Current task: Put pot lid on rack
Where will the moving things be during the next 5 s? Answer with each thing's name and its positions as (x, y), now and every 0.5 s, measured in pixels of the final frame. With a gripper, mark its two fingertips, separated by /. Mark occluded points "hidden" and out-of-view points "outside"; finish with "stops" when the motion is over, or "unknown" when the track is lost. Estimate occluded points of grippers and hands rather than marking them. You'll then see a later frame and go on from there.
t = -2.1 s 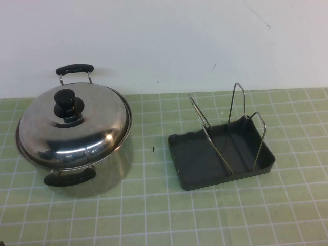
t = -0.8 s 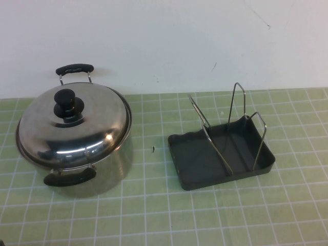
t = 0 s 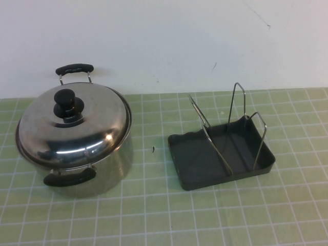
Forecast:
steel pot lid with black knob: (73, 125) (73, 125) (73, 125) (73, 125) (98, 99) (124, 73) (182, 63) (249, 69) (261, 79) (282, 79) (286, 74)
robot's left gripper: outside outside (20, 92)/(20, 92) (54, 81)/(86, 85) (68, 93)/(84, 95) (61, 33)/(78, 35) (156, 6)/(176, 14) outside (226, 8)/(249, 19) (241, 45)/(277, 66) (207, 64)/(254, 89)
robot's right gripper: outside outside outside outside outside outside outside outside outside (321, 91)/(320, 89) (317, 78)/(317, 77)

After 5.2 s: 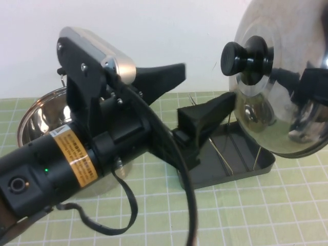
steel pot lid with black knob: (287, 72) (273, 51) (236, 80) (224, 103) (226, 109) (228, 113) stops
robot's left gripper: (190, 72)/(235, 94) (77, 140)/(78, 140) (84, 166)/(84, 166) (85, 167)/(85, 167) (87, 169)/(87, 169) (8, 146)/(8, 146) outside (1, 204)/(1, 204) (36, 227)/(36, 227) (36, 226)/(36, 226) (4, 222)/(4, 222)
robot's right gripper: (317, 77)/(317, 76) (283, 52)/(284, 51) (231, 98)/(232, 97) (223, 127)/(224, 126) (221, 122)/(232, 106) (271, 51)/(277, 39) outside outside outside outside outside

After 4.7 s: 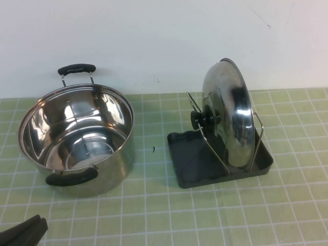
robot's left gripper: (37, 227)/(37, 227) outside outside outside stops

